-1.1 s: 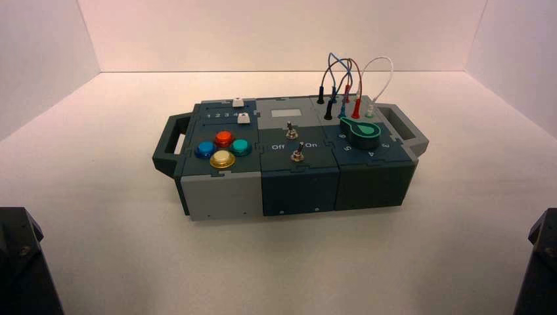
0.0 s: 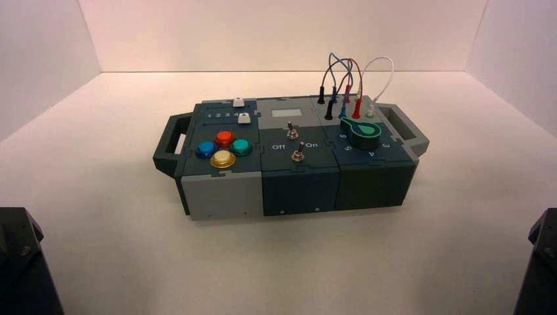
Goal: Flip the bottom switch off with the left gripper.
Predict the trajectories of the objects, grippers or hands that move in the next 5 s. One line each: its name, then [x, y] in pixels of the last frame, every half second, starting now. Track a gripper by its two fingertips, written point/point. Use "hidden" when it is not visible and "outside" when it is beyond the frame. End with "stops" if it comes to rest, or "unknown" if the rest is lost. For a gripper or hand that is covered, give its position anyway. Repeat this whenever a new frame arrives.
robot's left gripper: outside outside outside outside [202, 10]/[202, 10] [231, 36]/[231, 35] [283, 59]/[284, 58] [318, 80]/[319, 80] [322, 104]/[322, 103] [324, 119]/[325, 119] [326, 131]/[327, 130]
robot's right gripper: outside [437, 31]/[438, 32] [413, 77]/[414, 77] [401, 102]/[402, 102] [397, 121]/[399, 121] [394, 128]/[395, 128] [391, 129]/[391, 129] stops

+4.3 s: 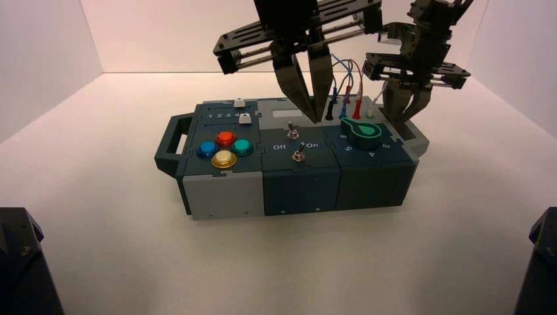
robot's left gripper: [325, 112]/[325, 112] [325, 127]/[326, 126] [329, 135]/[330, 135] [327, 142]/[327, 142] [327, 145]/[327, 145] [326, 146]/[326, 146] [322, 150]/[323, 150] [312, 144]/[312, 144] [317, 140]/[317, 140] [329, 144]/[329, 144] [324, 141]/[324, 141]

